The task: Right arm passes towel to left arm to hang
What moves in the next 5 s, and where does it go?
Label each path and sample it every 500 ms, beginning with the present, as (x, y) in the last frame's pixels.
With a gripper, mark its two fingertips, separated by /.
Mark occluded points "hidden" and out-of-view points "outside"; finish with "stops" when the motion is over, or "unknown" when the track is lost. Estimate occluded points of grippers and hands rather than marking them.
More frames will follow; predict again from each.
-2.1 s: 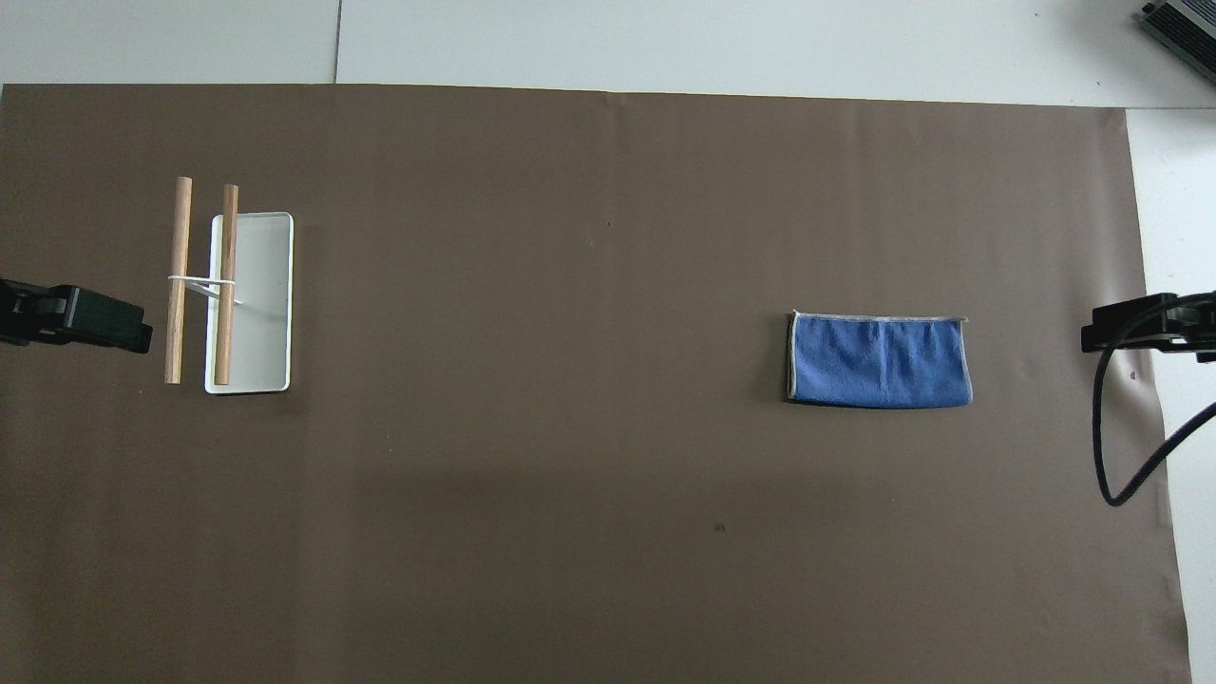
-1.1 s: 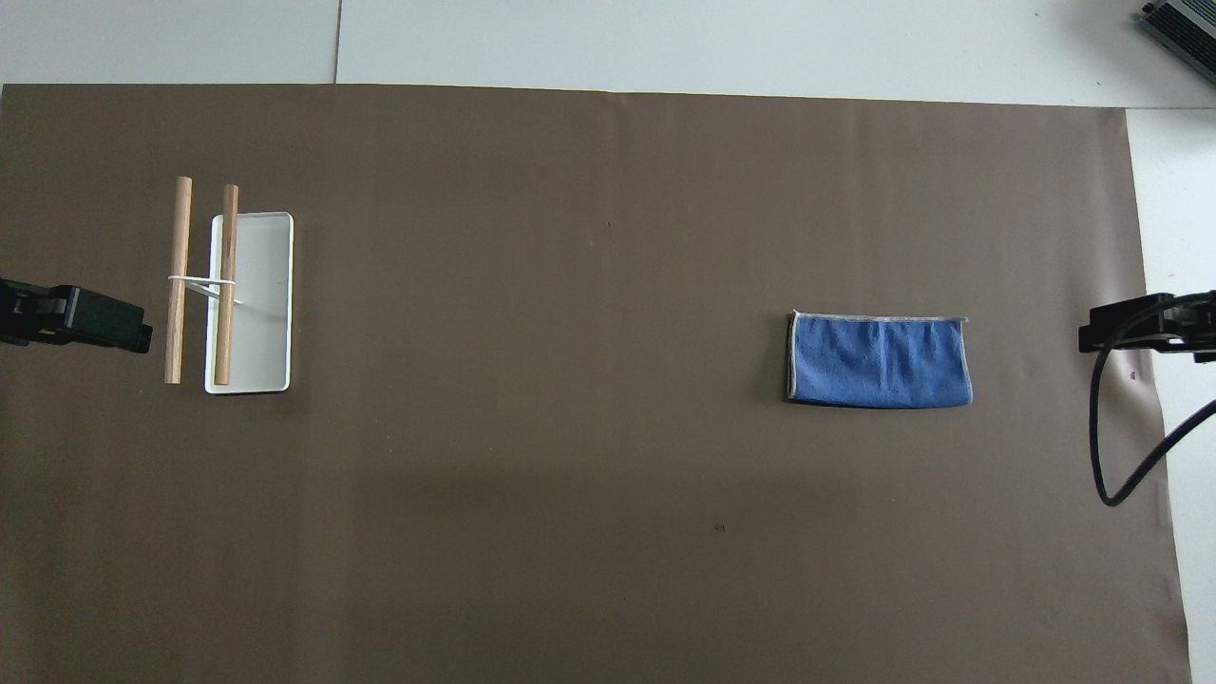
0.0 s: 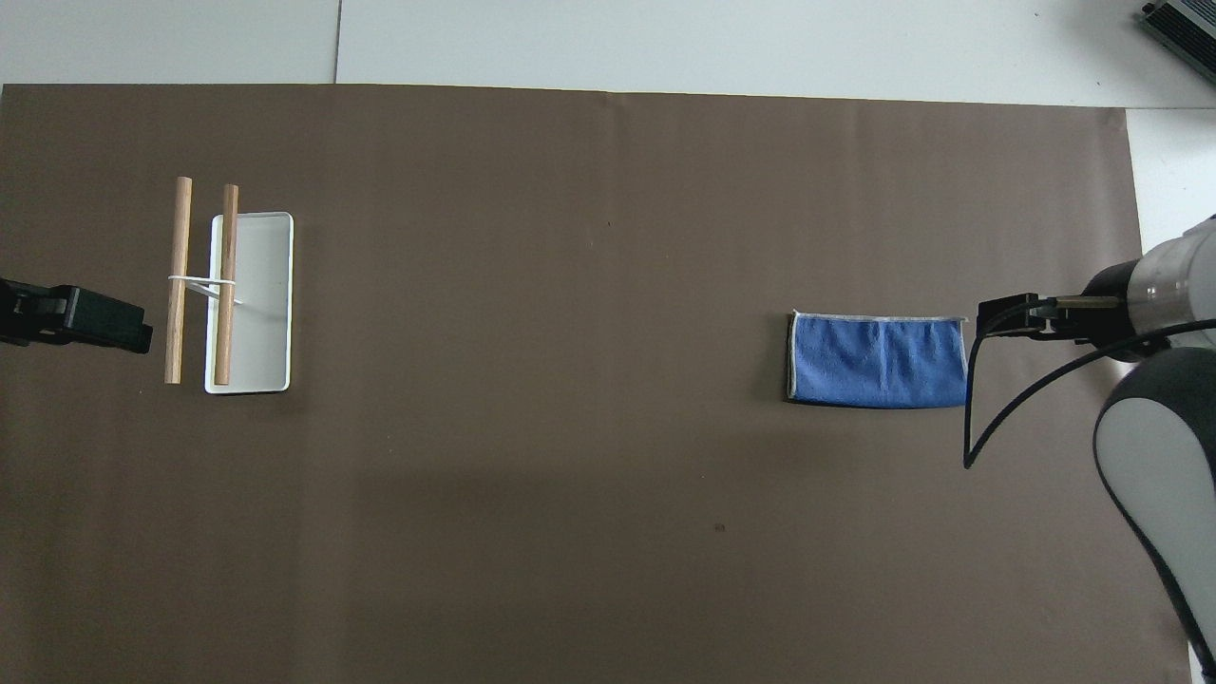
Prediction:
blue towel: (880, 359) (880, 359) (880, 359) (880, 359) (861, 354) (829, 345) (765, 316) (665, 288) (576, 275) (532, 277) (532, 277)
robot's left gripper: (140, 338)/(27, 332) (140, 338)/(27, 332) (140, 338)/(27, 332) (140, 338)/(27, 332) (140, 338)/(27, 332) (140, 338)/(27, 332) (140, 338)/(27, 332) (205, 304)/(104, 316) (361, 279)/(299, 336) (462, 265)/(435, 345) (498, 251)/(504, 331)
robot's right gripper: (1070, 334)/(978, 329) (969, 338)/(894, 336) (929, 343)/(862, 342) (907, 346)/(844, 345) (888, 348)/(855, 349) (829, 337)/(825, 337) (778, 305)/(774, 305) (678, 276)/(675, 274) (591, 263)/(589, 259) (553, 269)/(552, 265) (554, 269)/(553, 264)

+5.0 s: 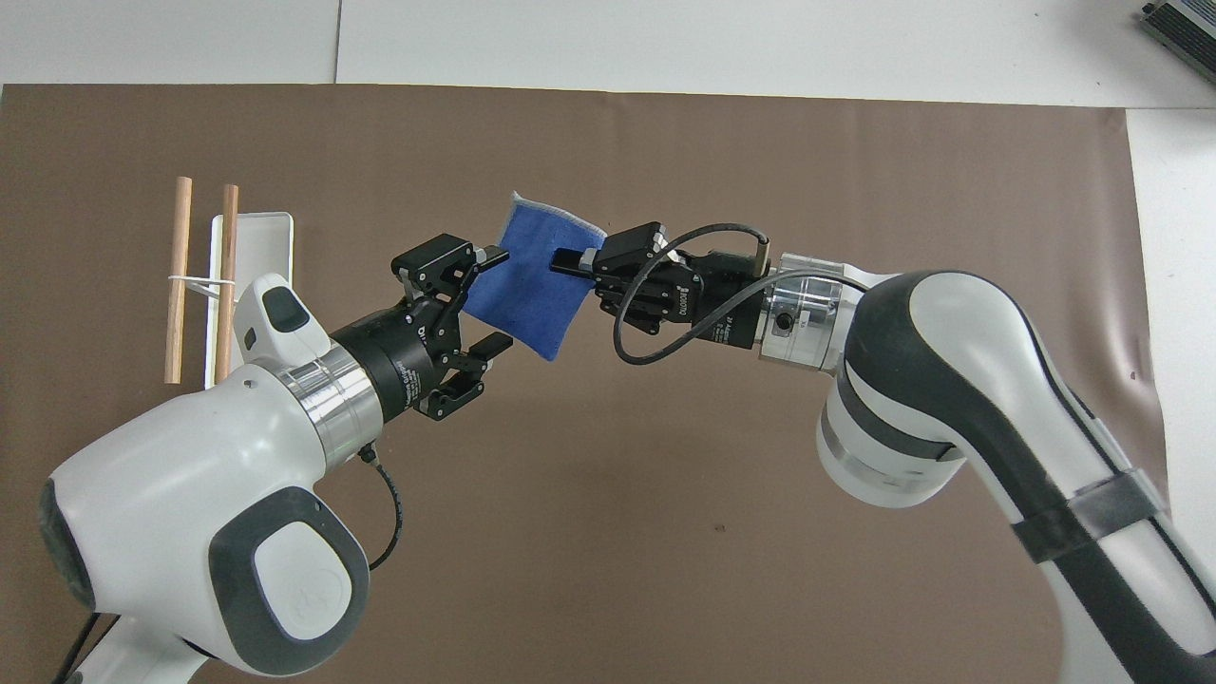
blue towel: (532, 277) (532, 277) (531, 275) (519, 275) (458, 282) (353, 256) (253, 253) (193, 260) (170, 262) (190, 260) (194, 261)
robot's left gripper: (498, 251)/(503, 333) (508, 249)/(521, 295) (495, 251)/(498, 260) (483, 244)/(483, 247) (439, 227)/(440, 229) (315, 198)/(317, 200) (183, 200)/(185, 201) (83, 218)/(85, 220) (50, 234)/(54, 237) (7, 223)/(78, 263) outside/(60, 276)
robot's right gripper: (554, 269)/(553, 264) (554, 269)/(553, 264) (554, 269)/(554, 264) (574, 270)/(567, 246) (684, 275)/(636, 246) (820, 238)/(750, 232) (959, 246)/(872, 248) (1146, 287)/(1042, 276) (1185, 331)/(1078, 318) (1183, 346)/(1077, 333) (1200, 345)/(1089, 336)

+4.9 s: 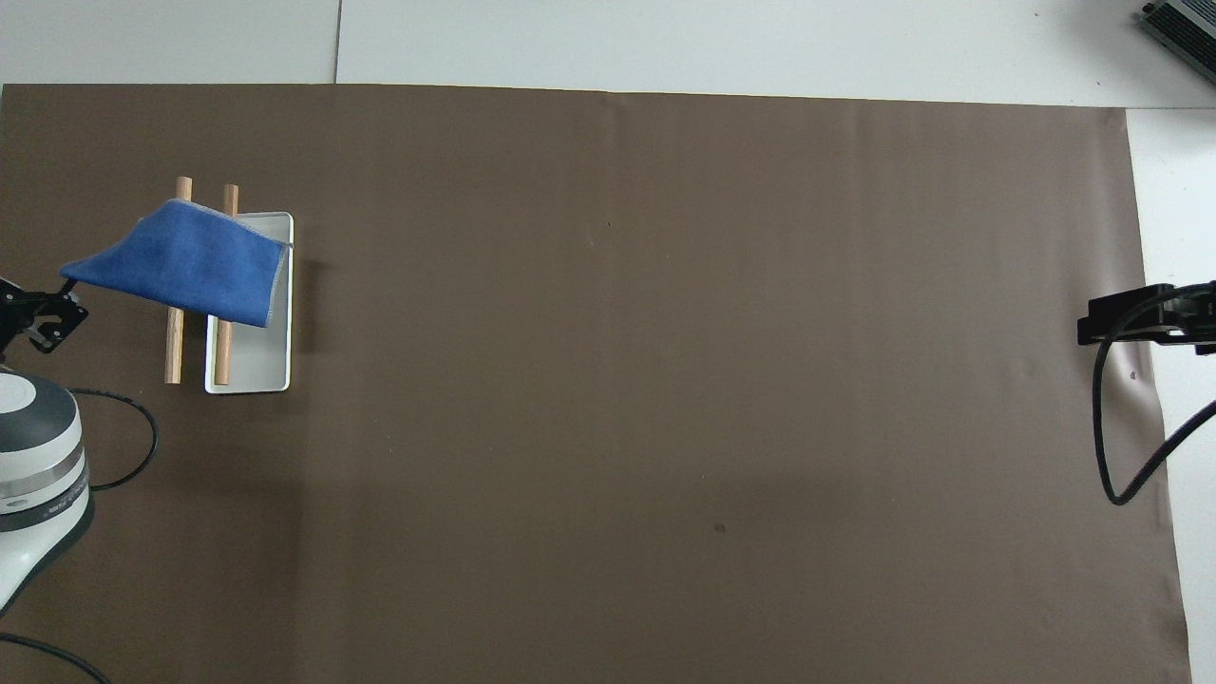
blue towel: (190, 260) (214, 262) stops
robot's left gripper: outside/(62, 275) outside/(23, 286) (20, 195)/(69, 264) (89, 127)/(96, 197) (92, 86)/(78, 152) (54, 37)/(9, 88) (69, 44)/(7, 76) (94, 129)/outside (123, 237)/(20, 226) (133, 311)/(30, 296) (154, 327)/(45, 304)

